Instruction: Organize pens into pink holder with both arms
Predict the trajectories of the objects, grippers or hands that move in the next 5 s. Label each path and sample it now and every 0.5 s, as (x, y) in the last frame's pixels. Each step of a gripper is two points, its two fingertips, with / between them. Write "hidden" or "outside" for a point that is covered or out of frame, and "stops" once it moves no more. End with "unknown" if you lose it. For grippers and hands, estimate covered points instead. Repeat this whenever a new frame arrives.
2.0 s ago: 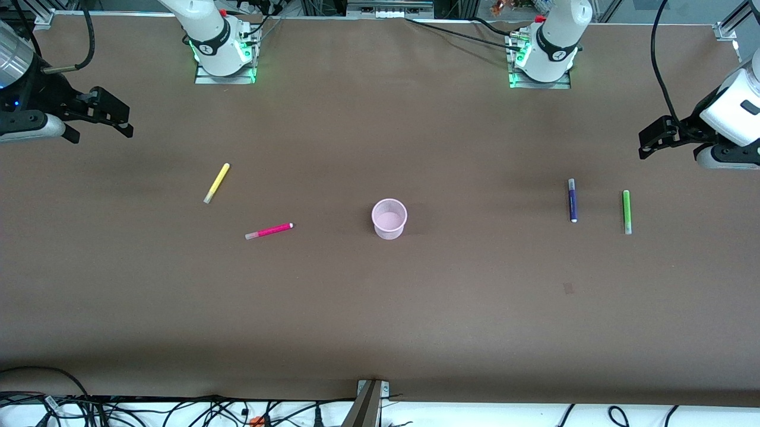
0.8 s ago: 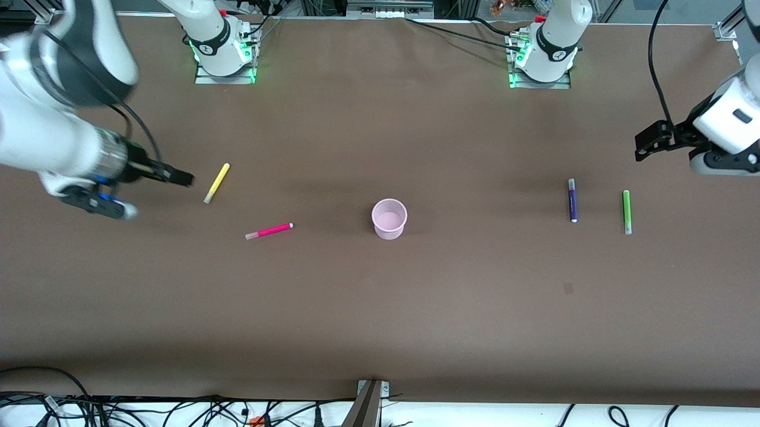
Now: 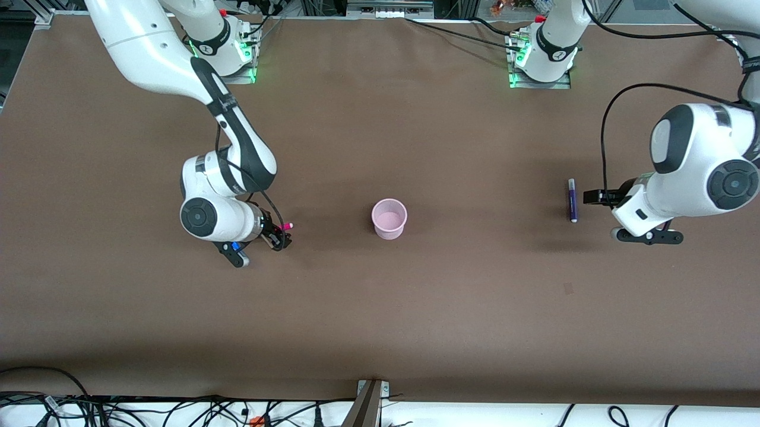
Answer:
pink pen: (270, 231) (270, 231) (286, 226) (323, 211) (363, 198) (387, 205) (391, 213) stops
purple pen: (572, 200) (572, 200) (572, 200) (572, 200) (572, 200) (578, 201) (586, 203) (566, 208) (530, 214) (471, 216) (395, 218)
robot's left gripper: (587, 199)/(625, 201) (575, 214)/(610, 217) (562, 216)/(586, 218) (567, 216)/(577, 217) (570, 217)/(575, 217) (579, 215)/(585, 216) (590, 219)/(597, 220) (567, 226)/(573, 228) (526, 232)/(531, 236) (464, 225)/(467, 232) (385, 221)/(388, 228)
robot's right gripper: (267, 216)/(286, 236) (273, 219)/(287, 235) (288, 222)/(291, 226) (336, 194)/(339, 199) (377, 184)/(380, 190) (409, 191)/(410, 198) (413, 199)/(415, 205) (398, 199)/(407, 226) (321, 202)/(342, 226) (198, 174)/(233, 185) (105, 146)/(149, 147)

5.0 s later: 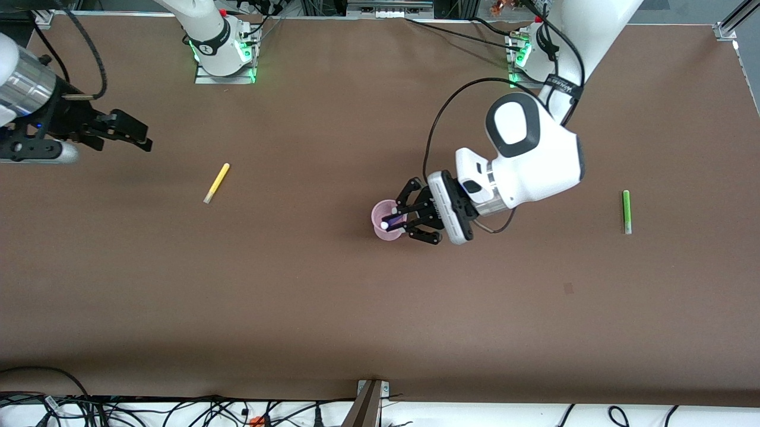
robot's left gripper: (384, 220)/(387, 228) (374, 221)/(375, 228) (367, 201)/(367, 208) (370, 195)/(371, 214) (376, 185)/(380, 221) (405, 188)/(413, 224) (462, 183)/(476, 217) (527, 175)/(558, 201) (596, 184)/(643, 199) (633, 171)/(686, 175) (636, 145)/(688, 148)
robot's right gripper: (103, 146)/(147, 147) (87, 147)/(133, 149) (89, 140)/(135, 142) stops

